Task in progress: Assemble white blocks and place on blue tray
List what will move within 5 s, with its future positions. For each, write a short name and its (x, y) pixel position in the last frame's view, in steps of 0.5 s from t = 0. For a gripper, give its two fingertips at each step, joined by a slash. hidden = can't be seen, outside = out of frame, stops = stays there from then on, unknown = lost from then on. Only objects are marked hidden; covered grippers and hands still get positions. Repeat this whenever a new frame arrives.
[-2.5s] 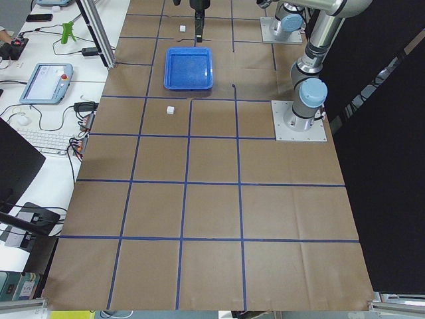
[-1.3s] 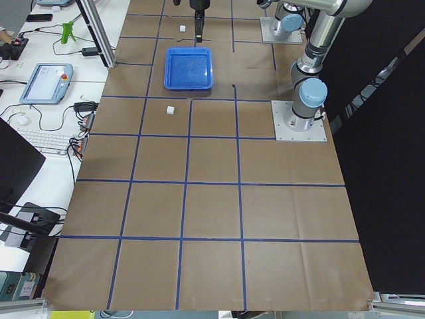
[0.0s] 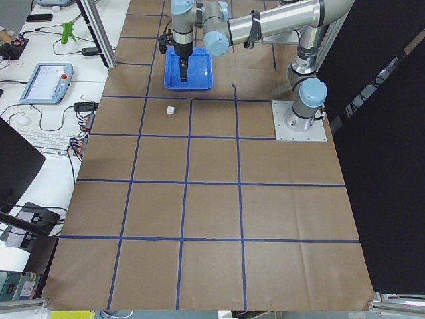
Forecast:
small white block: (171, 110) (171, 110) (171, 110) (171, 110) (174, 97) (179, 76) (184, 73) (189, 72) stops
robot's left gripper: (180, 89)/(181, 75) (171, 110)/(173, 97) (169, 116)/(173, 104) (171, 115)/(172, 109) (169, 106)/(171, 101) (180, 74)/(184, 71) (186, 69)/(192, 69) (189, 72)/(194, 73) (188, 72)/(195, 73) (180, 55)/(196, 55) (183, 36)/(200, 33)
robot's right gripper: outside outside (187, 5)/(173, 4) (189, 19)/(176, 19) (193, 24)/(179, 24) (194, 27)/(181, 27) (191, 28)/(182, 28) (188, 28)/(183, 27) (185, 17)/(180, 17) (189, 8)/(183, 7) (192, 13)/(187, 13)

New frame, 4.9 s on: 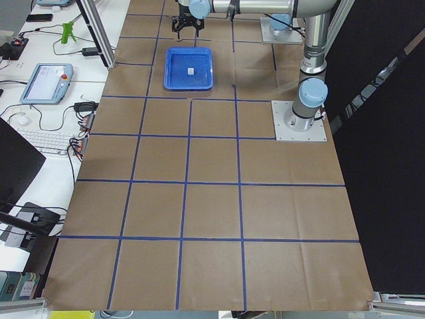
small white block: hidden hidden hidden (188, 51) (189, 61) (189, 62) (190, 64) stops
robot's left gripper: (180, 38)/(198, 36) (190, 37)/(203, 29) (194, 42)/(197, 31) stops
robot's right gripper: (192, 11)/(186, 11) (193, 20)/(187, 20) (193, 37)/(187, 37) (192, 54)/(186, 53) (193, 61)/(187, 61) (194, 63)/(188, 62) (194, 64)/(189, 64) stops

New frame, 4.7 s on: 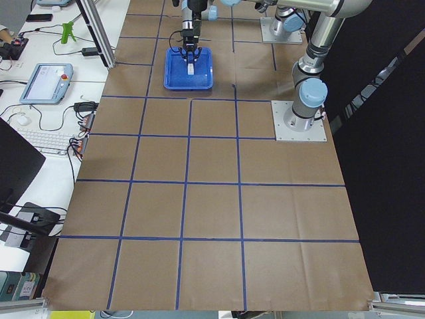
robot's right gripper: (195, 67)/(189, 67) (195, 67)/(190, 67) (195, 67)/(190, 67) (195, 67)/(189, 67) (195, 67)/(189, 67) (195, 67)/(189, 67) (196, 67)/(188, 67) (195, 62)/(182, 61) (191, 49)/(177, 47) (195, 32)/(182, 29) (196, 15)/(187, 9)

